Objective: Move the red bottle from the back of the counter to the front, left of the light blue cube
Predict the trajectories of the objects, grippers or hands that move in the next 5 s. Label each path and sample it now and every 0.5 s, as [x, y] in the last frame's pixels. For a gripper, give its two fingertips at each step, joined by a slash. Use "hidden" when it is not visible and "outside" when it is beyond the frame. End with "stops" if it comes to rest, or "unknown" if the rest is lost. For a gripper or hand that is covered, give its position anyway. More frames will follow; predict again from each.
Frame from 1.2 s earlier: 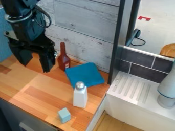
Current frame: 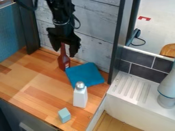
red bottle: [64, 59] [63, 58] [63, 58] [63, 58] [64, 59] [64, 59] [63, 58] [60, 57] [52, 56] [44, 66] [39, 81]
black gripper: [57, 51]/[72, 57] [59, 48]/[74, 53] [62, 44]/[76, 49] [62, 39]/[77, 44] [59, 36]/[74, 41] [54, 42]/[69, 47] [54, 49]/[65, 53] [55, 50]/[62, 52] [46, 49]/[53, 51] [37, 58]/[44, 60] [34, 73]/[40, 75]

